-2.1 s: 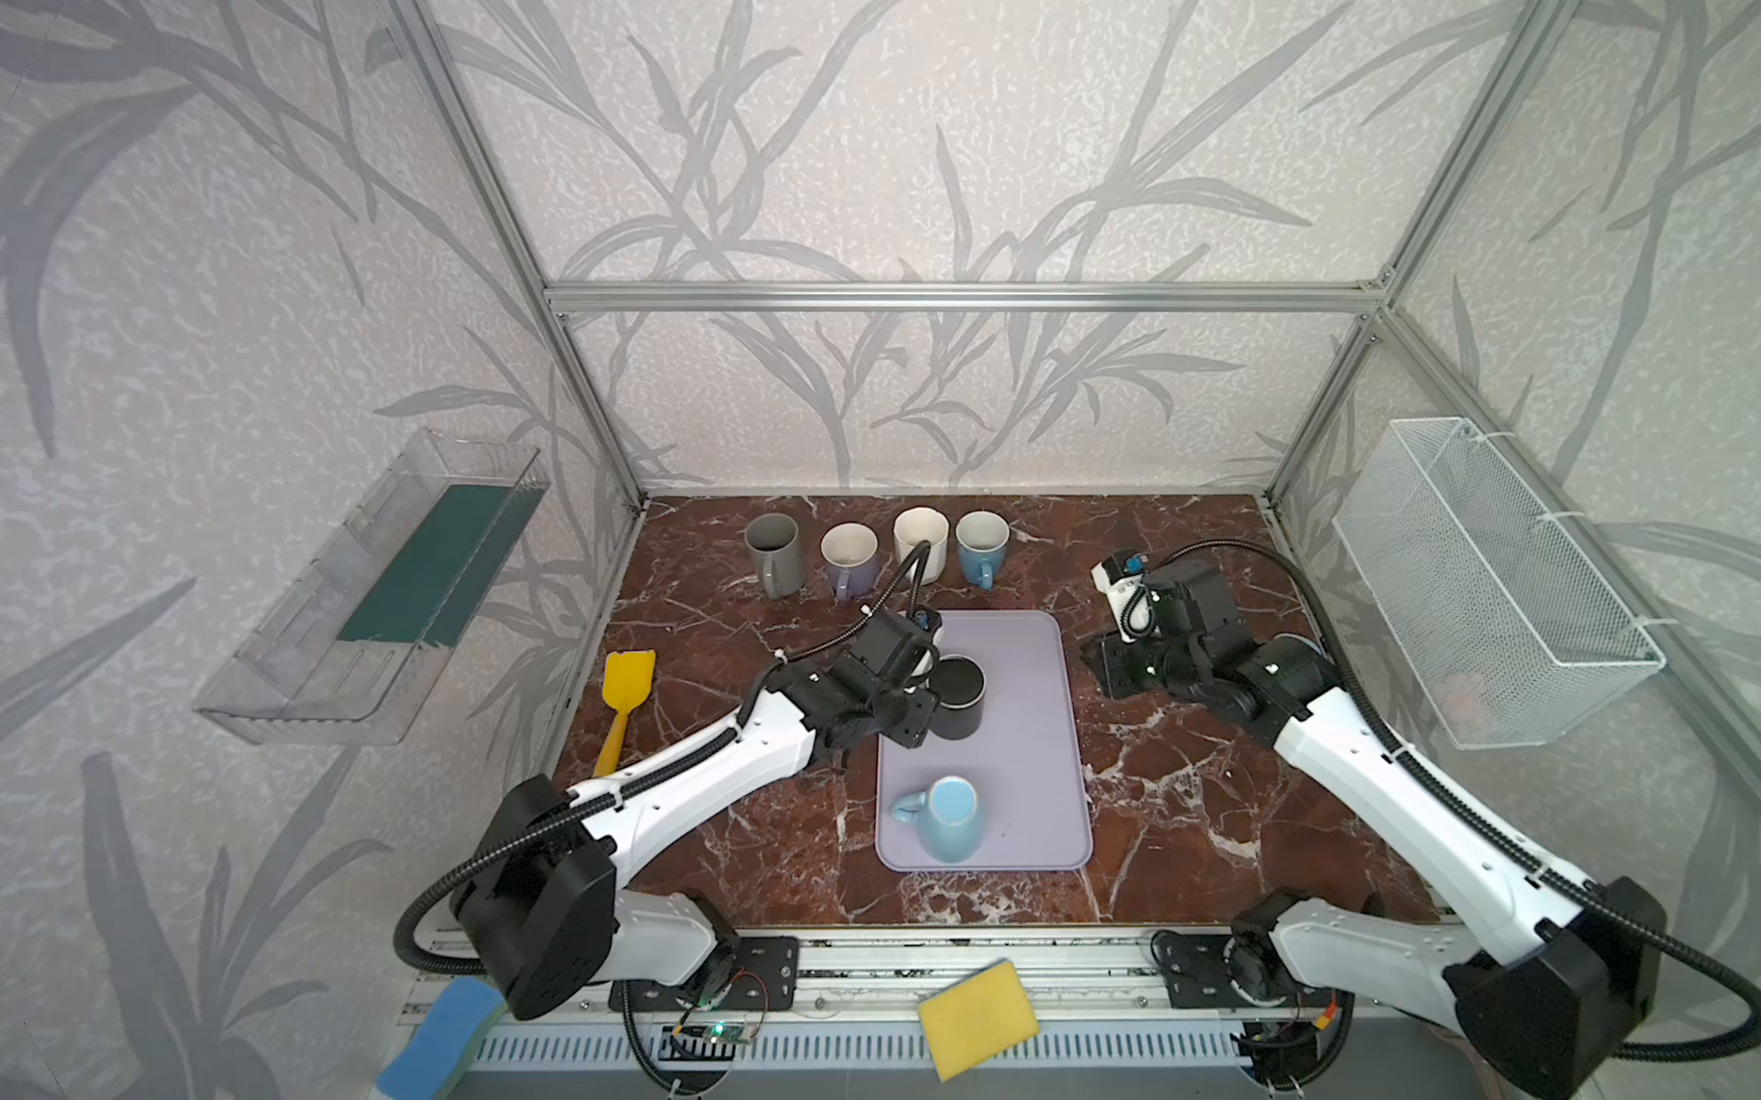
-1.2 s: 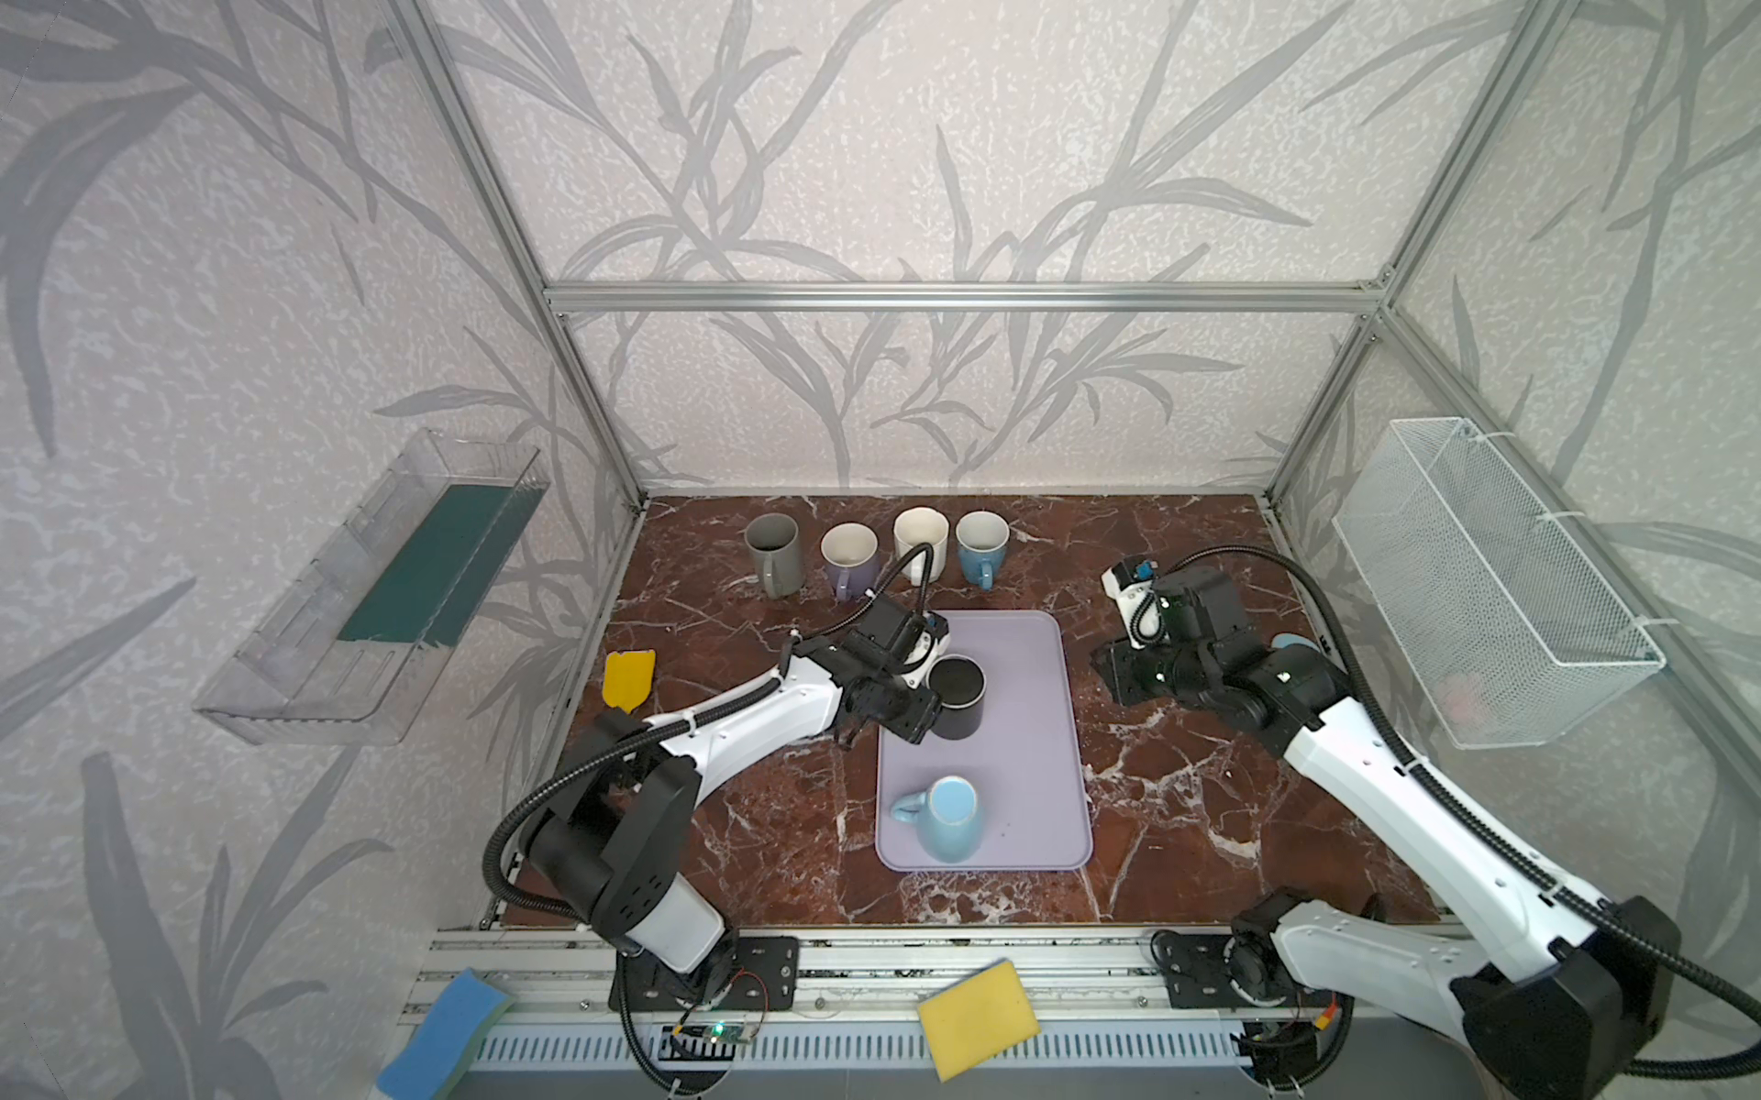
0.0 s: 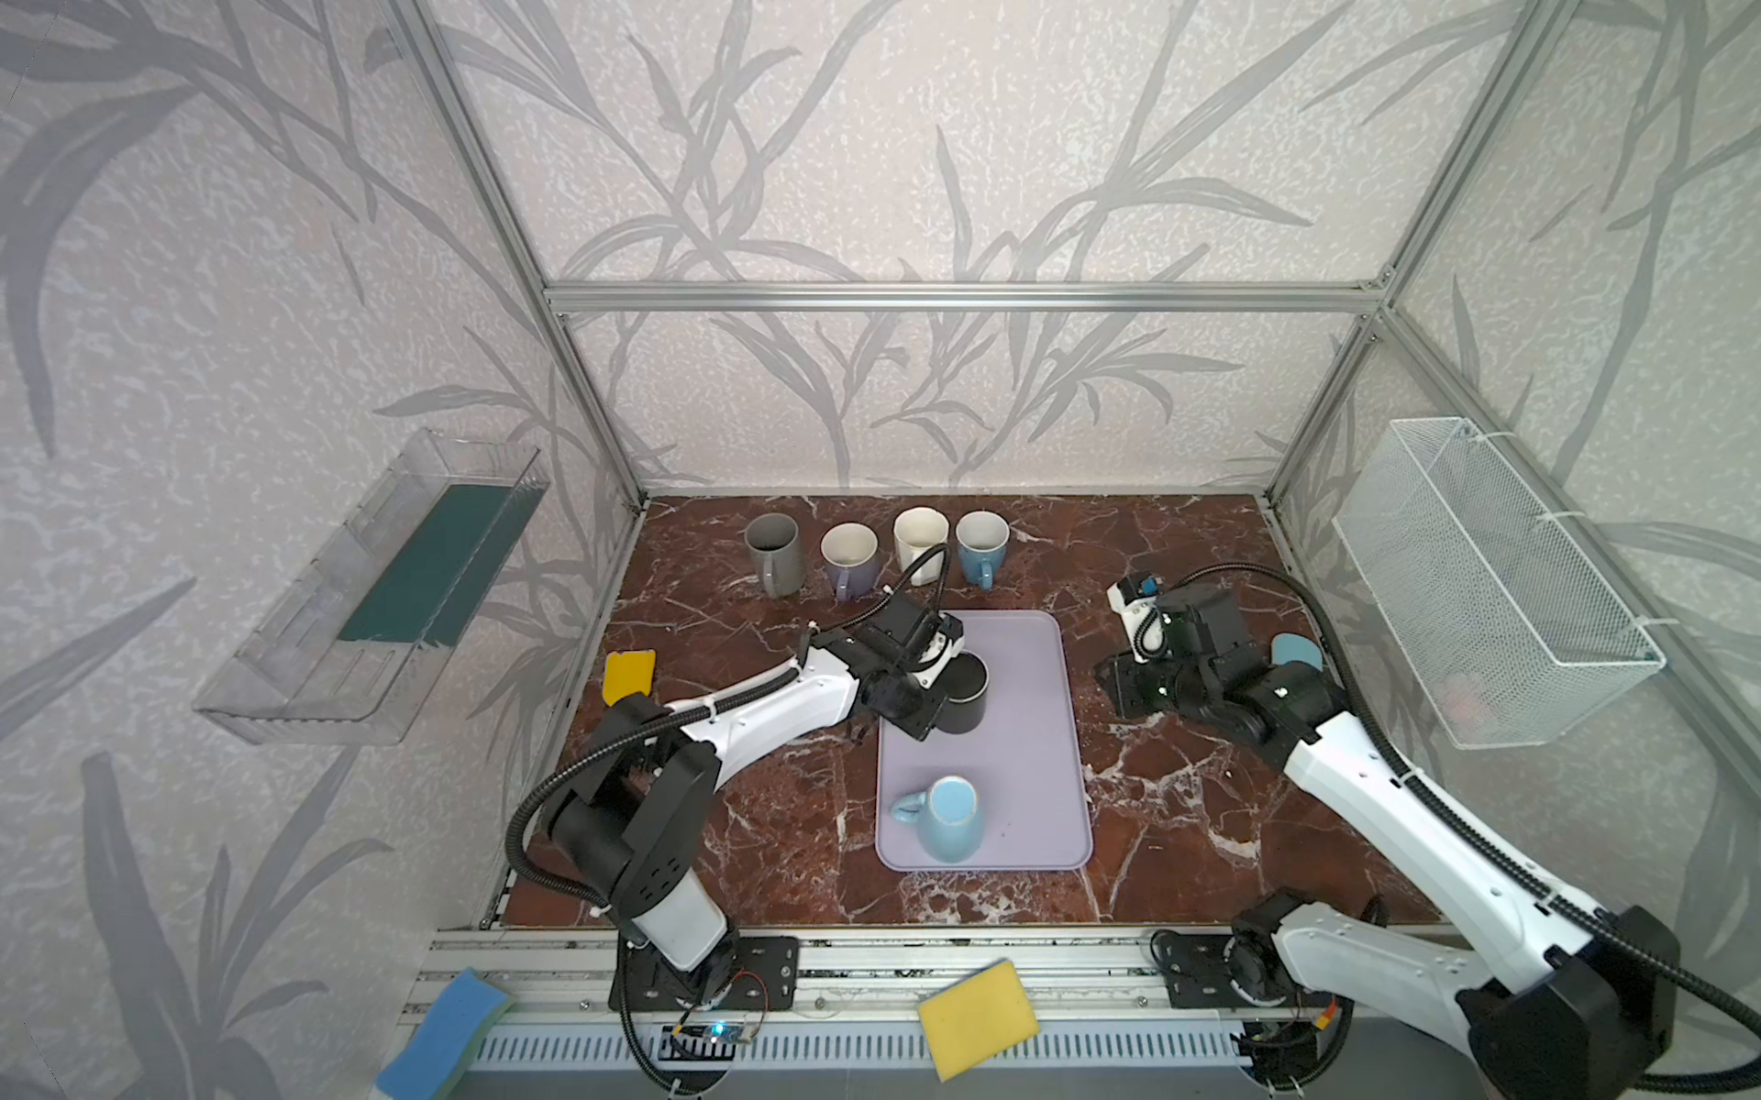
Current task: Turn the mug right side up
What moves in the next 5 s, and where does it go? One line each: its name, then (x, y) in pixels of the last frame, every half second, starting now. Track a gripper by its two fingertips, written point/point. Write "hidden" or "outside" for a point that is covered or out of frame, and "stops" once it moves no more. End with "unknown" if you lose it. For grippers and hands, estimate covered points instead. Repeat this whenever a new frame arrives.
black mug: (957, 693) (955, 688) (952, 683) (962, 656) (979, 620) (991, 596) (1003, 574) (1011, 560) (1014, 559) (1019, 553) (1024, 546)
robot's left gripper: (921, 706)/(935, 716) (926, 706)/(933, 711) (927, 704)/(934, 709) (941, 681)/(949, 685) (959, 652)/(967, 655) (974, 630)/(981, 632) (986, 612)/(991, 614) (990, 605)/(995, 606) (993, 604)/(997, 605) stops
robot's right gripper: (1092, 673)/(1111, 669) (1085, 687)/(1103, 684) (1066, 689)/(1084, 686) (1043, 684)/(1071, 680) (1031, 678)/(1054, 674) (1024, 656)/(1039, 654) (1024, 637)/(1034, 637) (1017, 628)/(1025, 629) (1018, 613)/(1021, 613) (1015, 603)/(1014, 603) (1017, 598)/(1016, 599)

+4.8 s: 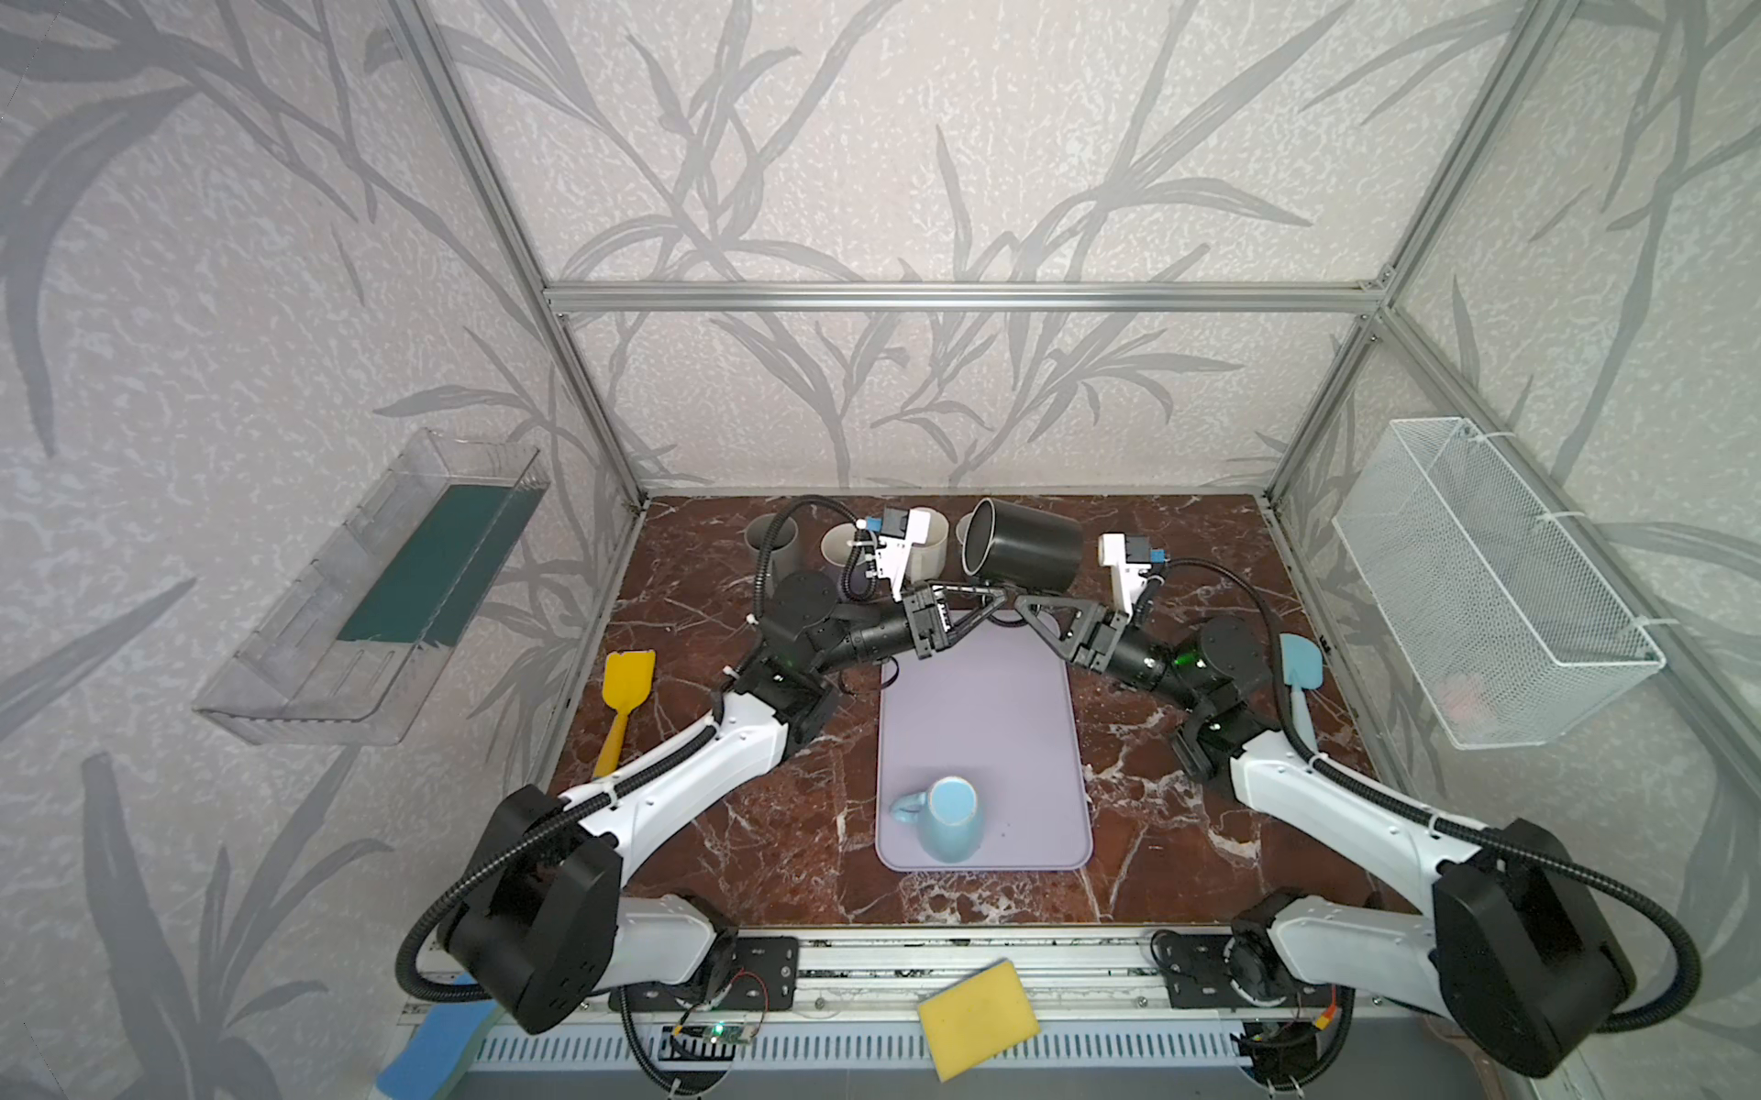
black mug: (1024, 547) (1024, 544) (1027, 544) (1029, 544) (1032, 544) (1035, 548) (1035, 562) (1034, 573) (1032, 591) (1032, 602) (1036, 613)
robot's left gripper: (1002, 594)/(1005, 596) (1002, 594)/(1004, 595) (1004, 593)/(1006, 595) (1008, 591)/(1009, 592) (1013, 591)/(1013, 592) (1012, 593)/(1014, 594) (1001, 598)/(1007, 601) (977, 599)/(989, 604) (954, 614)/(968, 618) (922, 630)/(944, 632) (913, 641)/(936, 643)
robot's right gripper: (1016, 599)/(1015, 600) (1017, 597)/(1016, 598) (1020, 598)/(1019, 599) (1021, 596)/(1020, 597) (1021, 592)/(1020, 593) (1023, 594)/(1022, 595) (1028, 608)/(1028, 608) (1025, 621)/(1028, 623) (1031, 635)/(1035, 636) (1033, 645)/(1038, 646) (1036, 653)/(1043, 655)

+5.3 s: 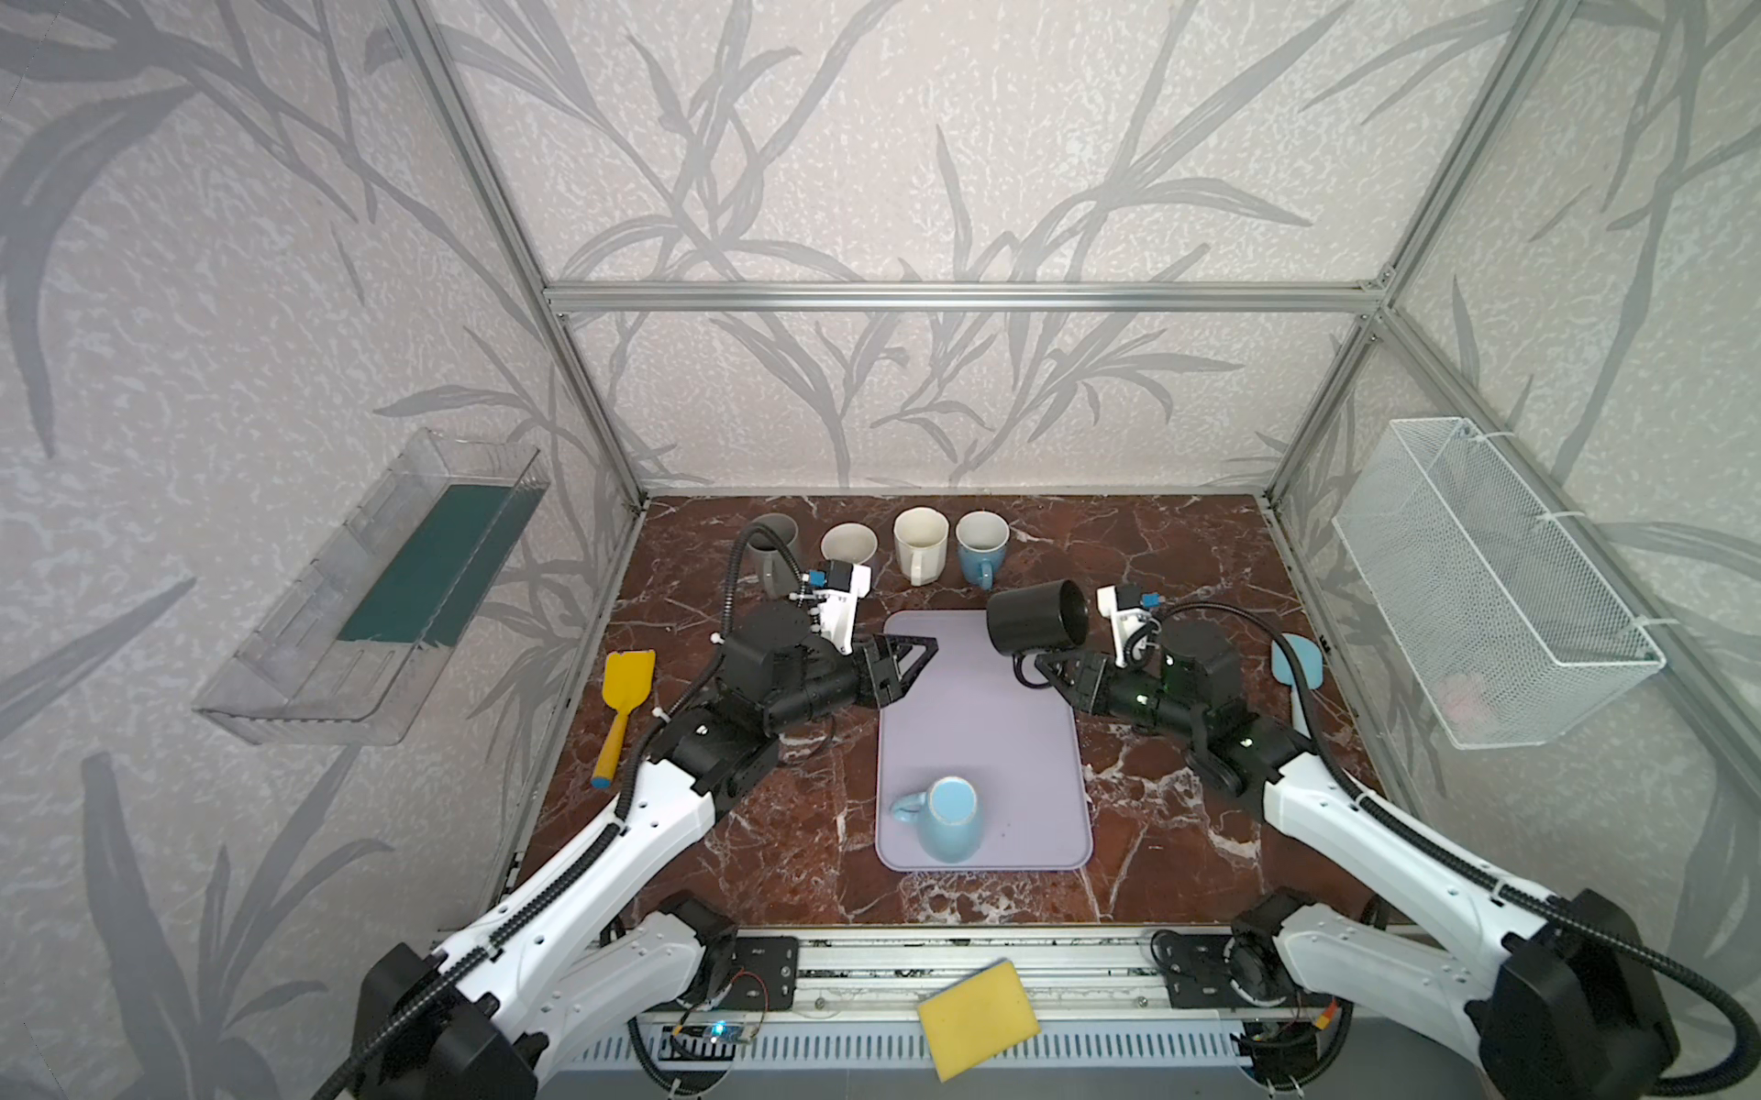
black mug: (1037, 619) (1042, 597) (1047, 576) (1050, 557) stops
robot's right gripper: (1037, 659)/(1045, 661) (1044, 645)/(1052, 646) (1051, 608)/(1061, 610) (1053, 589)/(1063, 590) (1056, 586)/(1068, 587) (1056, 582)/(1068, 582) (1051, 565)/(1062, 564) stops

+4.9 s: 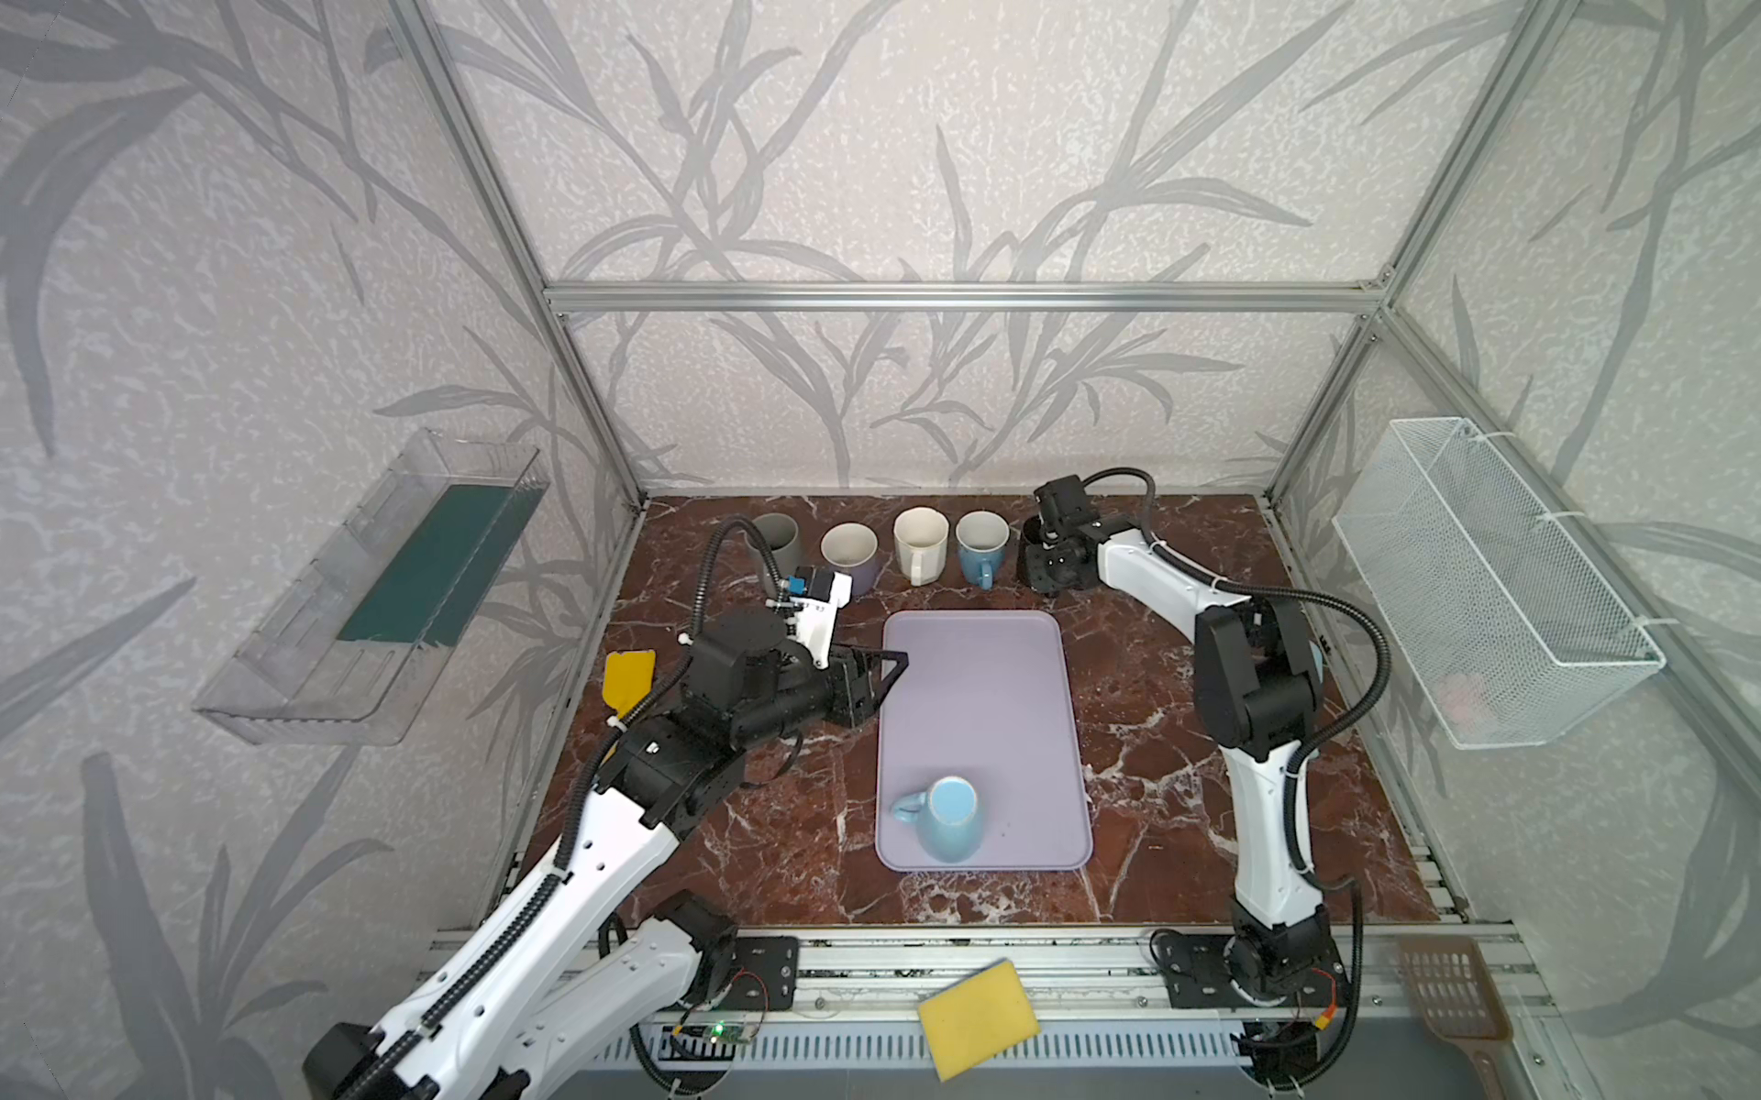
robot's left gripper: (882, 653)/(906, 658) (880, 653)/(907, 659) (873, 655)/(904, 663) (837, 672)/(875, 677) (834, 769)/(869, 767) (861, 817)/(896, 820) (873, 808)/(909, 817) (874, 791)/(911, 802) (864, 779)/(902, 790) (862, 772)/(901, 781) (877, 776)/(913, 783)
robot's right gripper: (1045, 572)/(1056, 571) (1036, 569)/(1060, 567) (1042, 580)/(1076, 575) (1066, 600)/(1102, 595) (1063, 663)/(1099, 655) (1061, 696)/(1094, 686) (1042, 720)/(1072, 708) (1010, 775)/(1035, 754) (984, 854)/(1004, 823) (968, 854)/(990, 827) (962, 843)/(986, 817)

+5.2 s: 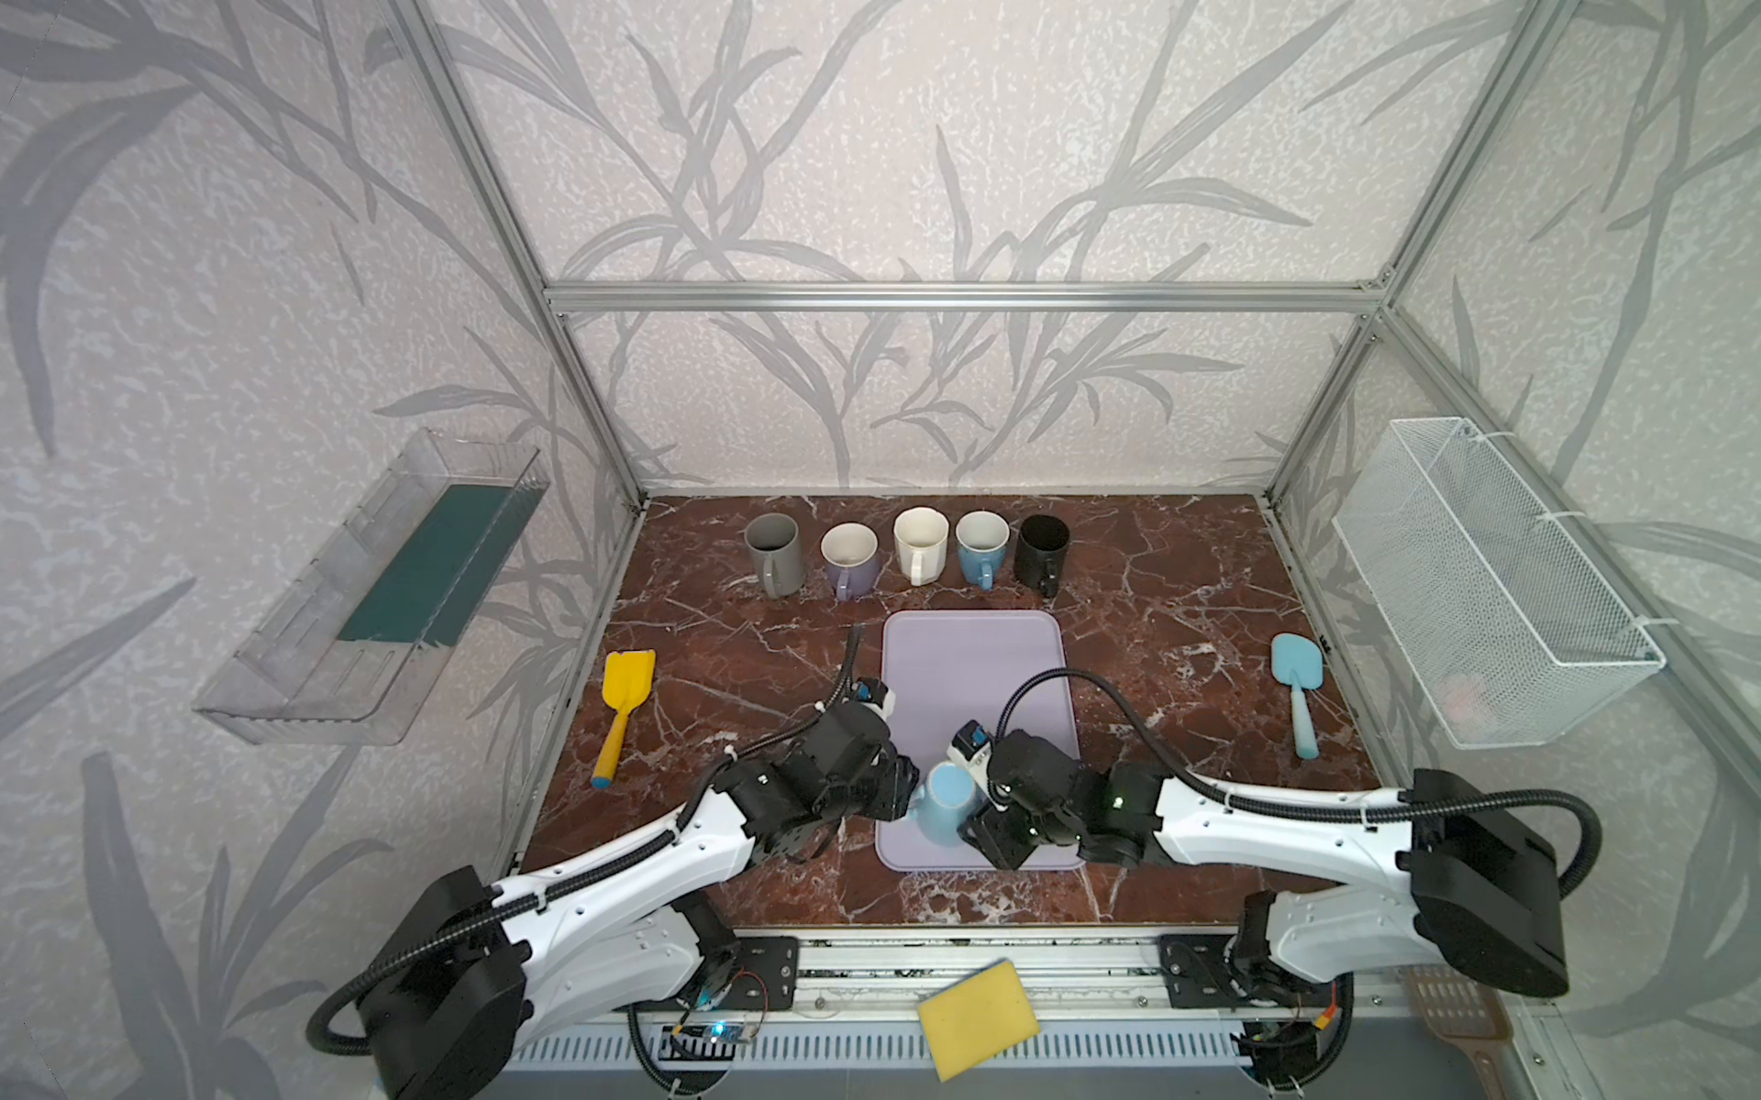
light blue mug: (947, 806) (952, 767) (951, 734) (949, 731) (949, 731) (949, 731) (952, 731) hidden hidden hidden hidden
robot's left gripper: (883, 772)/(918, 778) (889, 770)/(924, 778) (890, 721)/(924, 728) (894, 730)/(929, 739) (904, 754)/(938, 766) (919, 744)/(952, 757) (918, 750)/(946, 765) (927, 750)/(947, 762) stops
robot's right gripper: (962, 831)/(986, 807) (964, 800)/(990, 780) (956, 753)/(982, 738) (987, 732)/(1014, 718) (1014, 741)/(1042, 729) (1026, 741)/(1054, 731) (1038, 744)/(1067, 735) stops

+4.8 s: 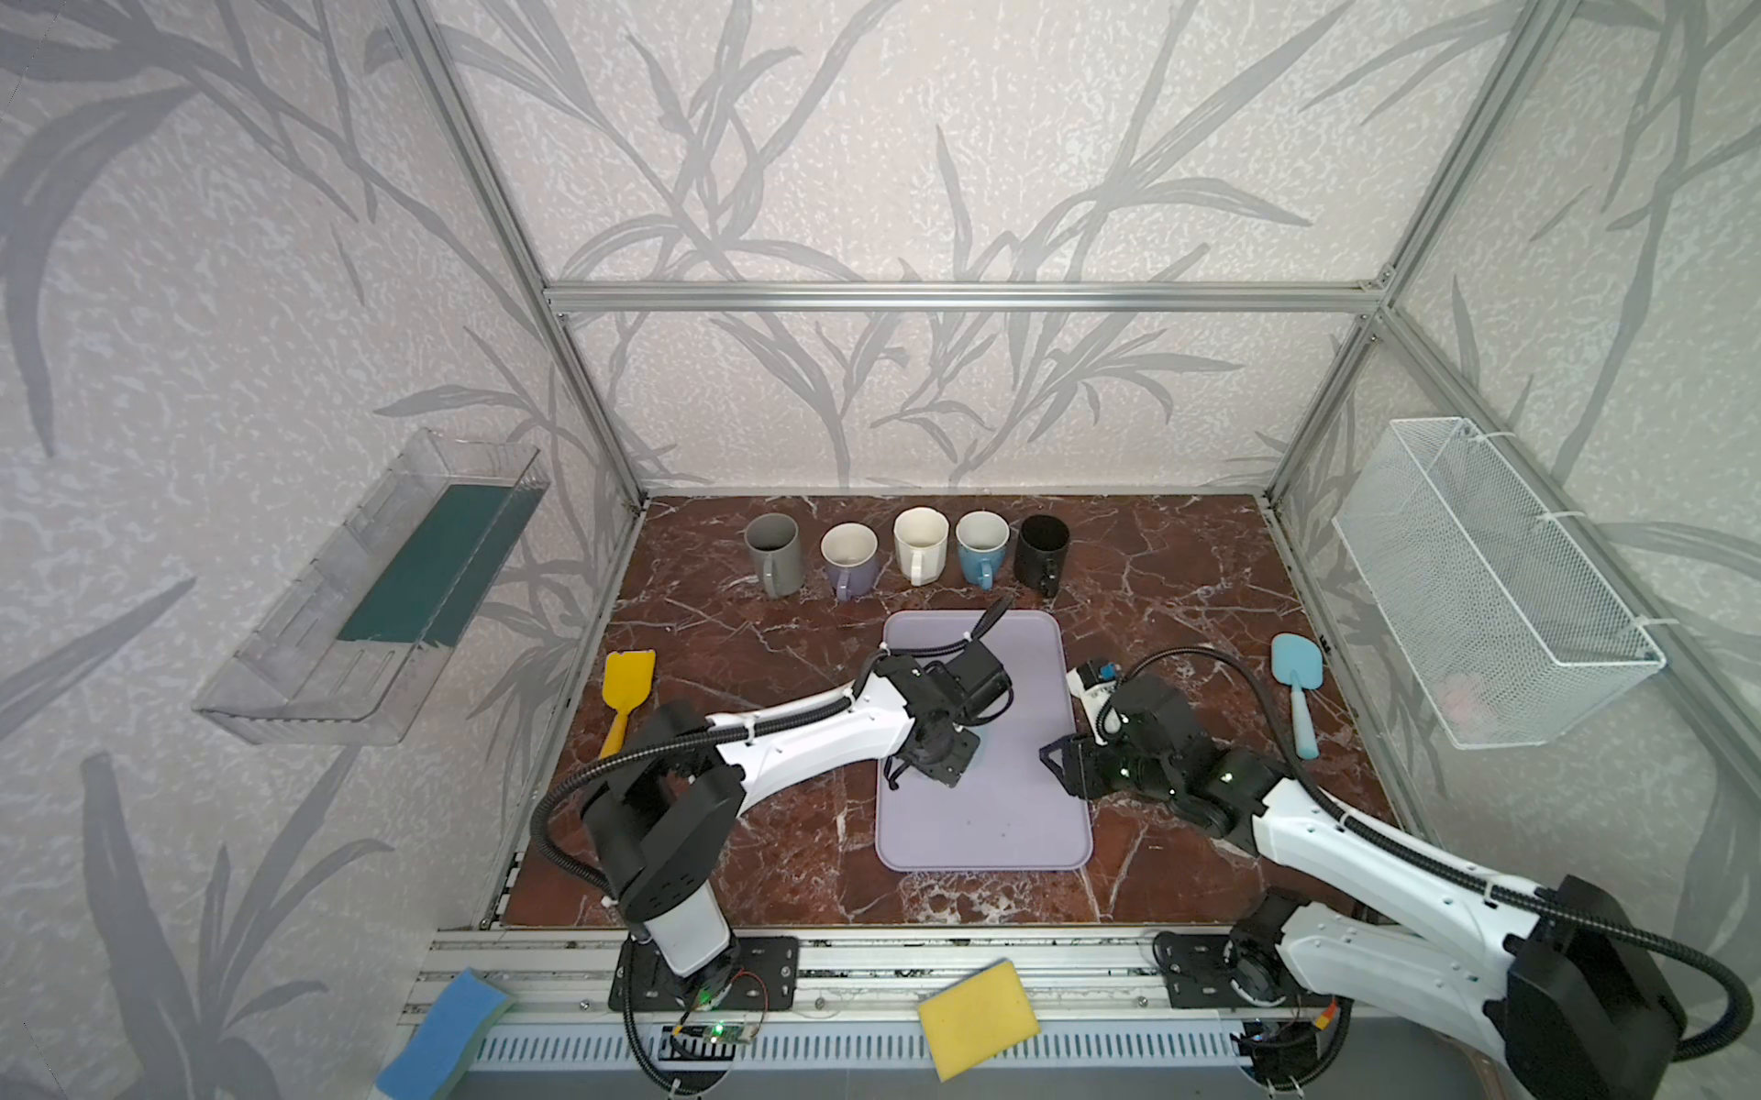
light blue mug: hidden hidden (957, 696) (960, 663) (969, 639) (977, 618) (986, 604) (994, 598) stops
robot's left gripper: (932, 752)/(939, 757) (937, 738)/(944, 743) (930, 725)/(938, 728) (940, 699)/(947, 701) (952, 669)/(959, 671) (963, 656)/(969, 658) (977, 640)/(982, 643) (988, 643)/(992, 645) (998, 638)/(1002, 641) stops
robot's right gripper: (1041, 755)/(1068, 748) (1034, 758)/(1060, 751) (1025, 760)/(1048, 755) (1011, 744)/(1033, 739) (1003, 702)/(1020, 699) (1000, 670)/(1010, 666) (1002, 656)/(1009, 650) (1005, 648)/(1006, 642) stops

